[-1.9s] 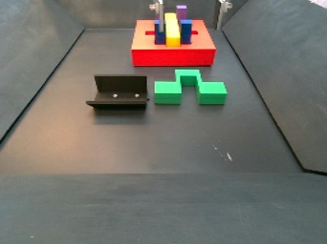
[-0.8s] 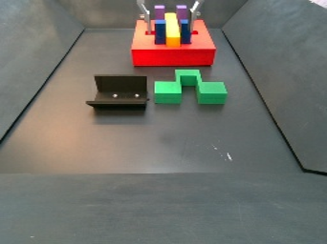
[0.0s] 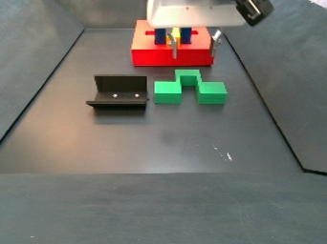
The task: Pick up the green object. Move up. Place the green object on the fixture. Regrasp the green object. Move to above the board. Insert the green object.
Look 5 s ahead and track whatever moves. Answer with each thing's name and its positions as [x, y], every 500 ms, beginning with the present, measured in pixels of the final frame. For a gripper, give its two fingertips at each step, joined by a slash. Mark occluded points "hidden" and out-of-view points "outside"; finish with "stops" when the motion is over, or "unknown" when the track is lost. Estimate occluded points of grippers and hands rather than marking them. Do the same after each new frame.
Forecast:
green arch-shaped block: [190, 88] [190, 88] [190, 88] [190, 88] [190, 88] [192, 88] [193, 87] [195, 87] [197, 80] [199, 72] [200, 65]
gripper: [174, 55]/[208, 55] [176, 62]/[210, 61] [173, 64]/[206, 64] [169, 70]/[200, 70] [169, 76]/[200, 75] [169, 77]/[200, 77] [178, 77]/[192, 77] [182, 76]/[195, 76] [182, 73]/[196, 73] [184, 74]/[198, 73] [186, 56]/[200, 56]

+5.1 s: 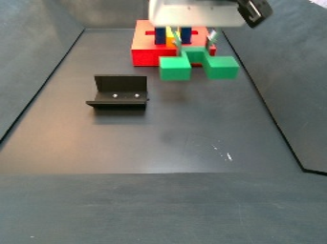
green arch-shaped block: [198, 64] [170, 46] [133, 23] [118, 15] [115, 12] [114, 5] [110, 5] [102, 14] [100, 32] [99, 50] [93, 59]
gripper: [182, 53]/[197, 53] [156, 32]/[173, 34] [127, 6]/[146, 11] outside/[130, 0] outside outside outside outside [94, 15]/[115, 15] [90, 28]/[110, 27] [85, 29]/[105, 32]

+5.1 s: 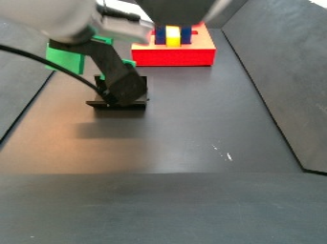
green arch-shaped block: [91, 59] [83, 53] [86, 54] [99, 58] [103, 67] [108, 78] [110, 84] stops
gripper: [85, 28]/[105, 33] [75, 26]/[94, 29] [77, 31]/[95, 32] [89, 34]/[107, 35] [91, 44]/[109, 44] [98, 56]/[115, 56] [95, 60]/[126, 61] [87, 53]/[126, 54] [83, 32]/[123, 30] [94, 28]/[130, 24] [102, 24]/[136, 19]

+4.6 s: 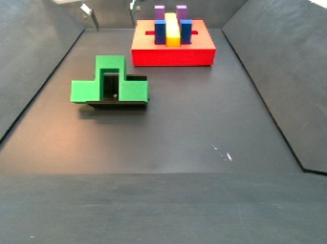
gripper: [96, 27]/[132, 23] [103, 24]/[137, 19] [104, 23]/[140, 16] [108, 14]/[145, 4] [94, 17]/[132, 7] [84, 20]/[122, 16] [73, 15]/[114, 20] [80, 31]/[119, 34] [80, 38]/[117, 38] [87, 51]/[124, 50] [94, 64]/[131, 62]

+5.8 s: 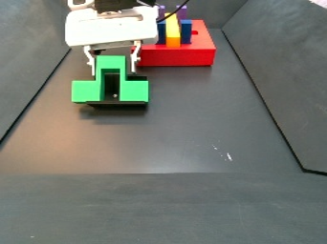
green arch-shaped block: [110, 83] [113, 80] [115, 78] [117, 75] [110, 50] hidden hidden hidden hidden hidden hidden
gripper: [96, 76]/[131, 73] [105, 73]/[122, 72] [108, 70]/[124, 69] [108, 67]/[125, 65] [100, 40]/[118, 38] outside outside outside outside outside outside

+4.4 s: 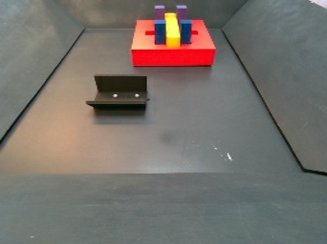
green arch-shaped block: hidden hidden [167, 1] [168, 4] [169, 9] [171, 15] [171, 17] [172, 19] [172, 20] [173, 23] [172, 32]
gripper: outside outside outside outside [165, 0]/[178, 0] [163, 6]/[176, 5] [164, 11]/[176, 10] [164, 10]/[177, 10] [164, 11]/[176, 11] [165, 16]/[177, 16] [165, 26]/[177, 26]

